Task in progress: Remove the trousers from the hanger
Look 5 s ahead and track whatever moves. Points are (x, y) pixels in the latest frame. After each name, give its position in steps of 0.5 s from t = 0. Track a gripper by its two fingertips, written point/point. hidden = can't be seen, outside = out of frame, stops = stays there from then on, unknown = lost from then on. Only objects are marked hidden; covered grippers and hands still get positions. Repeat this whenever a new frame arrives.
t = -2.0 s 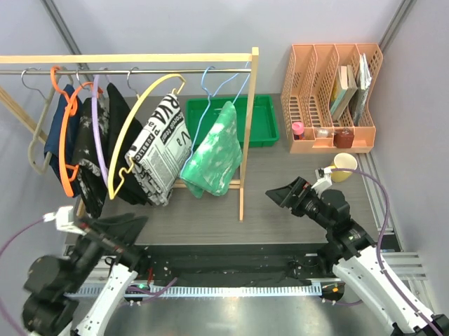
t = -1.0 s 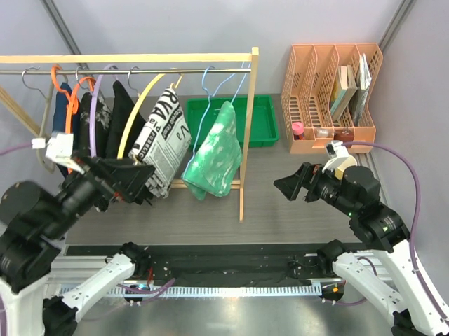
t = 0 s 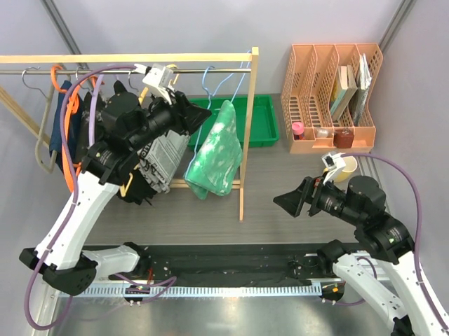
green tie-dye trousers: (215, 155) (214, 153) (209, 154) (202, 162) (203, 162) (201, 161) (199, 162) (188, 166) (203, 145) (203, 150) (202, 152)
light blue wire hanger: (216, 113) (216, 111) (210, 112) (202, 119) (203, 120) (200, 119) (199, 118) (188, 120) (187, 108) (192, 112) (197, 112)
robot's left gripper: (198, 106)/(209, 111) (207, 108)/(210, 109) (207, 109)/(207, 109) (197, 114)/(198, 114) (196, 115)/(196, 116) (186, 107)/(187, 108) (183, 107)/(184, 108) (171, 111)/(172, 112) (159, 87)/(161, 90) (175, 118)/(193, 127) (186, 117)/(203, 121)
robot's right gripper: (274, 198)/(291, 192) (259, 183)/(276, 179) (212, 186)/(234, 173) (228, 181)/(251, 171) (238, 181)/(261, 173) (239, 180)/(264, 171) (237, 182)/(262, 171) (244, 172)/(269, 162) (242, 174)/(265, 164) (251, 181)/(273, 173) (255, 184)/(276, 176)

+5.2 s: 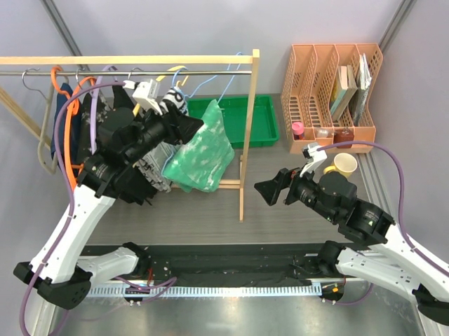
green tie-dye trousers: (201, 153) (203, 160) (204, 156) (203, 150) (204, 143) (205, 132) (184, 154) (157, 190) (167, 195) (169, 189) (174, 195)
light blue wire hanger: (199, 112) (194, 119) (195, 117) (199, 111) (198, 103) (193, 91) (168, 107) (143, 141) (154, 148) (162, 143) (167, 147)
wooden clothes rack: (133, 131) (133, 131) (133, 131) (133, 131) (133, 131) (133, 131) (131, 134) (128, 156) (122, 160) (130, 153) (132, 153)
robot's left gripper: (189, 118)/(202, 121) (196, 119)/(202, 121) (208, 114)/(208, 114) (199, 110)/(200, 111) (194, 102)/(195, 103) (187, 96)/(188, 97) (166, 101)/(167, 102) (144, 132)/(145, 132) (156, 139)/(157, 140) (167, 133)/(168, 134) (170, 138)/(171, 139)
robot's right gripper: (255, 184)/(276, 177) (255, 186)/(276, 178) (255, 187)/(276, 180) (253, 187)/(274, 180) (250, 187)/(272, 180) (248, 187)/(271, 179) (252, 185)/(275, 175) (255, 180)/(278, 165) (239, 185)/(258, 167) (247, 211)/(262, 190) (237, 205)/(254, 187)

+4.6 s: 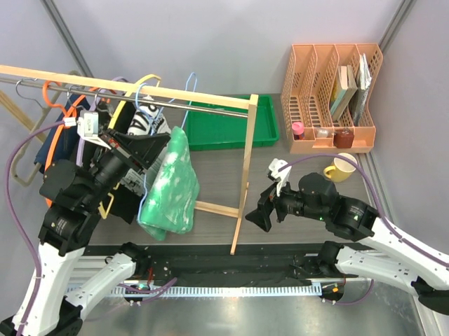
green tie-dye trousers: (169, 188) (175, 197) (174, 195) (173, 175) (171, 174) (169, 179) (172, 172) (158, 187) (152, 204) (153, 208) (147, 212)
light blue wire hanger: (163, 142) (168, 148) (164, 147) (164, 133) (163, 129) (161, 129) (162, 123) (150, 133) (144, 142) (141, 146) (134, 152)
wooden clothes rack: (131, 151) (133, 153) (127, 154) (127, 147) (128, 141) (129, 135) (135, 130) (136, 125) stops
robot's left gripper: (168, 134)/(169, 134) (171, 140)/(171, 140) (163, 141)/(164, 142) (163, 132)/(164, 132) (164, 123)/(165, 123) (161, 119)/(162, 119) (163, 111)/(163, 112) (140, 127)/(141, 127) (153, 129)/(154, 129) (143, 135)/(143, 135) (139, 140)/(139, 140)
robot's right gripper: (246, 216)/(261, 195) (236, 199)/(254, 183) (233, 187)/(247, 178) (229, 177)/(241, 172) (233, 166)/(244, 162) (233, 156)/(244, 153) (237, 152)/(248, 150) (237, 142)/(252, 140) (264, 159)/(289, 151) (246, 182)/(263, 159) (179, 240)/(196, 206)

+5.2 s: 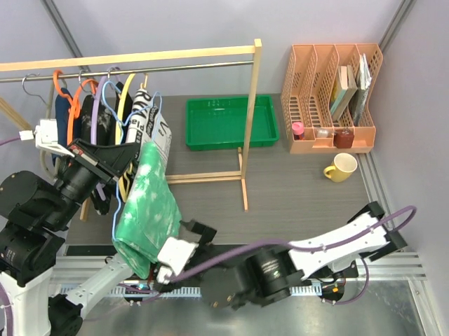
green tie-dye trousers: (148, 213) (146, 208) (146, 206) (147, 203) (157, 198) (156, 195) (164, 193) (166, 196) (171, 173) (200, 161) (310, 145)
light blue wire hanger: (133, 155) (129, 157) (128, 158) (133, 158) (135, 156) (135, 155) (142, 154) (151, 154) (151, 157) (155, 161) (155, 163)
robot's left gripper: (137, 142)/(138, 142) (134, 144)/(135, 144) (134, 144)/(135, 144) (138, 144)/(139, 144) (143, 143)/(144, 143) (146, 144)/(147, 144) (149, 145)/(150, 144) (154, 143)/(155, 143) (156, 144)/(157, 144) (159, 151)/(160, 151) (159, 153)/(160, 152)
robot's right gripper: (160, 254)/(180, 220) (128, 248)/(152, 226) (126, 242)/(148, 224) (127, 239)/(147, 222) (143, 226)/(153, 220) (145, 215)/(151, 212) (159, 206)/(161, 205) (164, 195)/(167, 193) (165, 166)/(168, 165) (201, 139)/(204, 138) (335, 126)/(337, 125)

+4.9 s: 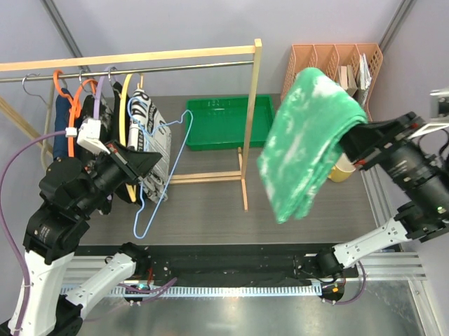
green tie-dye trousers: (309, 142) (321, 165) (306, 176) (298, 156) (323, 141) (344, 111) (292, 77) (273, 84) (270, 88) (285, 86) (281, 89)
light blue wire hanger: (156, 162) (153, 168) (149, 173) (144, 179) (139, 188) (142, 197) (144, 198) (147, 195) (150, 193) (154, 191) (154, 191)
robot's left gripper: (160, 153)/(160, 153) (155, 157)/(155, 157) (152, 162)/(153, 162) (150, 167)/(151, 167) (141, 182)/(141, 183) (148, 194)/(148, 194) (149, 193)/(150, 194) (154, 188)/(155, 189) (155, 187)/(155, 187) (159, 185)/(160, 186) (160, 185)/(161, 185)
robot's right gripper: (325, 123)/(327, 122) (335, 158)/(337, 158) (327, 162)/(328, 161) (288, 150)/(290, 150) (329, 121)/(331, 122) (348, 88)/(350, 89) (297, 50)/(299, 49) (267, 68)/(269, 68) (262, 75)/(263, 74) (296, 65)/(298, 64) (290, 68)/(292, 68)

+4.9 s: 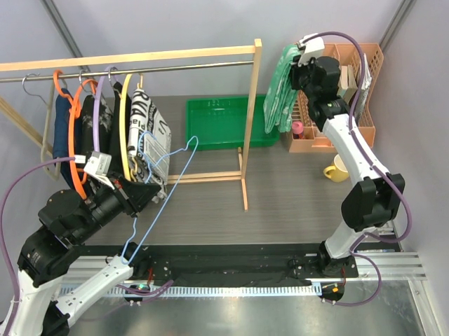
green tie-dye trousers: (282, 90) (271, 81) (272, 95) (243, 109) (236, 115) (233, 117) stops
light blue wire hanger: (154, 191) (154, 191) (154, 191) (154, 192) (155, 192) (158, 189) (164, 182) (167, 175) (167, 173) stops
robot's left gripper: (160, 185)/(161, 185) (159, 185)/(160, 185) (159, 185)/(160, 185) (160, 186)/(161, 186) (161, 187)/(162, 187) (163, 185)/(164, 185) (171, 175)/(171, 175) (175, 168)/(176, 168) (171, 164)/(172, 164) (170, 162)/(171, 162) (173, 161)/(174, 161)
robot's right gripper: (290, 69)/(292, 68) (282, 57)/(284, 57) (280, 72)/(282, 71) (239, 90)/(240, 89) (224, 97)/(232, 94) (228, 112)/(240, 111) (293, 109)/(312, 116) (269, 192)/(291, 194) (208, 256)/(230, 244) (165, 254)/(191, 236) (154, 227)/(175, 214)

